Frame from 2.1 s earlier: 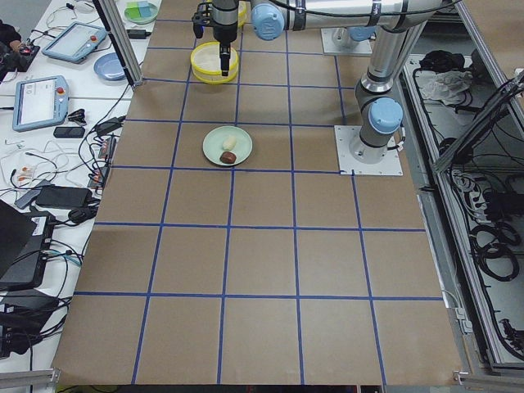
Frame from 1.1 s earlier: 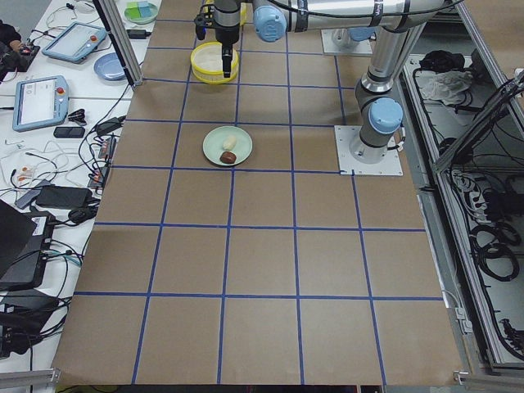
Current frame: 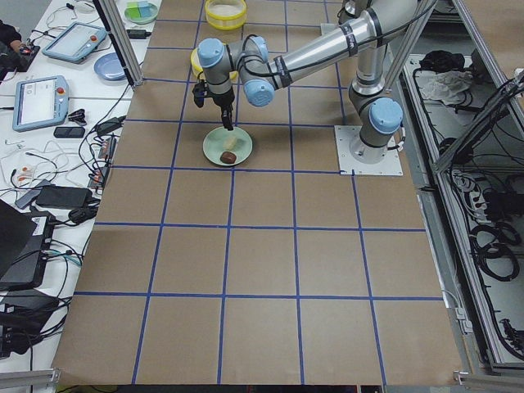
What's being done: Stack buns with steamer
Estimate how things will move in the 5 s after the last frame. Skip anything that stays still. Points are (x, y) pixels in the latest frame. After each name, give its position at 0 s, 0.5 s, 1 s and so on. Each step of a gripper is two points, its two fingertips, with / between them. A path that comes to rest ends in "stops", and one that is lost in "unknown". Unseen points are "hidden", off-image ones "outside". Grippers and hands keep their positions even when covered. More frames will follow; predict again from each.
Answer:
white bun: (229, 142) (229, 142) (229, 142) (228, 142) (222, 122) (214, 88) (209, 67) hidden hidden hidden (219, 65)
robot's left gripper: (231, 130)/(230, 112) (229, 142)/(227, 125) (233, 148)/(230, 131) (233, 146)/(232, 137) (220, 136)/(220, 134) (208, 94)/(207, 92) (208, 57)/(208, 55) (214, 55)/(213, 53) (218, 59)/(214, 45) (210, 66)/(206, 47) (213, 88)/(213, 71)

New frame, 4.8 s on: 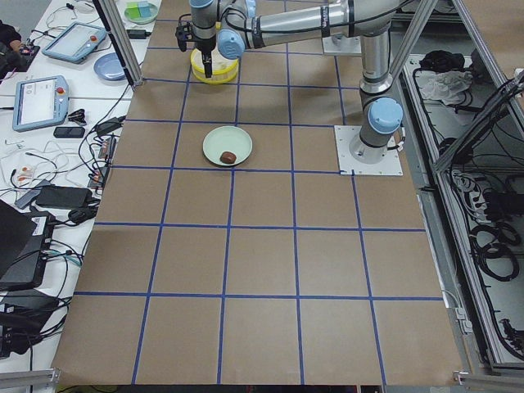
brown bun: (228, 157) (228, 157) (228, 157) (228, 157) (227, 157) (226, 157) (225, 157) (224, 157) (226, 154) (228, 150) (229, 143)
yellow steamer tier: (225, 12) (226, 11) (226, 10) (226, 9) (222, 8) (219, 15) (216, 25) (214, 34) (213, 40) (212, 47) (214, 50)
robot's left gripper: (209, 77)/(206, 59) (218, 108)/(221, 91) (227, 138)/(234, 120) (233, 150)/(240, 132) (231, 156)/(237, 138) (225, 156)/(232, 139) (224, 158)/(231, 141) (223, 162)/(230, 145) (225, 162)/(230, 147) (230, 154)/(231, 151) (231, 145)/(232, 142)
robot's right gripper: outside (228, 1)/outside (229, 1)/(229, 1) outside outside outside (219, 9)/(219, 8) (220, 21)/(221, 20) (219, 30)/(220, 30) (220, 35)/(220, 34) (221, 36)/(222, 35)

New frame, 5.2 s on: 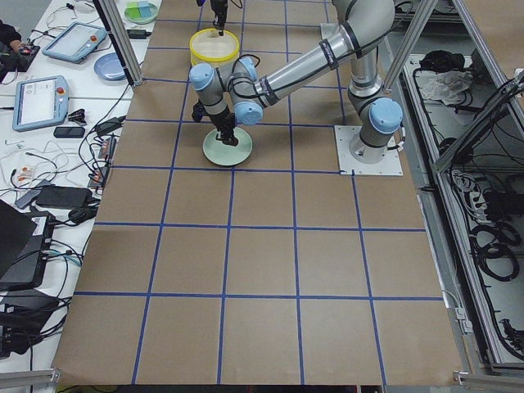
brown bun: (230, 140) (227, 130) (224, 121) (222, 107) (221, 89) (221, 73) (222, 58) (221, 46) (216, 42) (216, 44) (219, 48)
robot's left gripper: (233, 142)/(233, 141) (231, 136)/(232, 134) (225, 124)/(226, 123) (225, 111)/(225, 109) (224, 92)/(224, 91) (223, 79)/(223, 77) (222, 61)/(222, 59) (224, 46)/(224, 44) (219, 40)/(218, 37) (217, 48)/(215, 38) (217, 49)/(212, 28)
robot's right gripper: (223, 37)/(223, 36) (222, 37)/(223, 36) (219, 36)/(221, 34) (211, 37)/(215, 31) (205, 39)/(210, 31) (201, 36)/(207, 26) (200, 24)/(206, 14) outside outside stops

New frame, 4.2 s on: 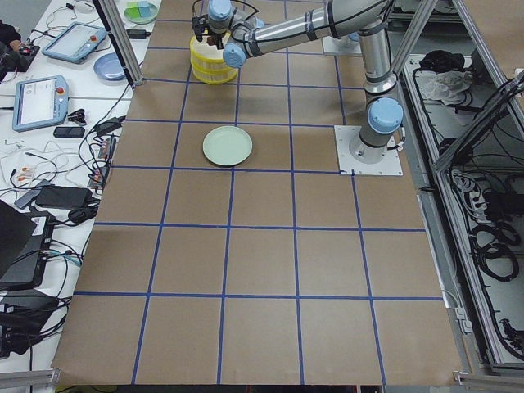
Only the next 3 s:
brown bun: (215, 41) (217, 46) (220, 50) (222, 54) stops
robot's left gripper: (217, 42)/(217, 40) (217, 49)/(213, 33) (216, 47)/(211, 26) (212, 51)/(207, 30) (209, 74)/(210, 56) (222, 77)/(225, 62) (230, 77)/(233, 61)

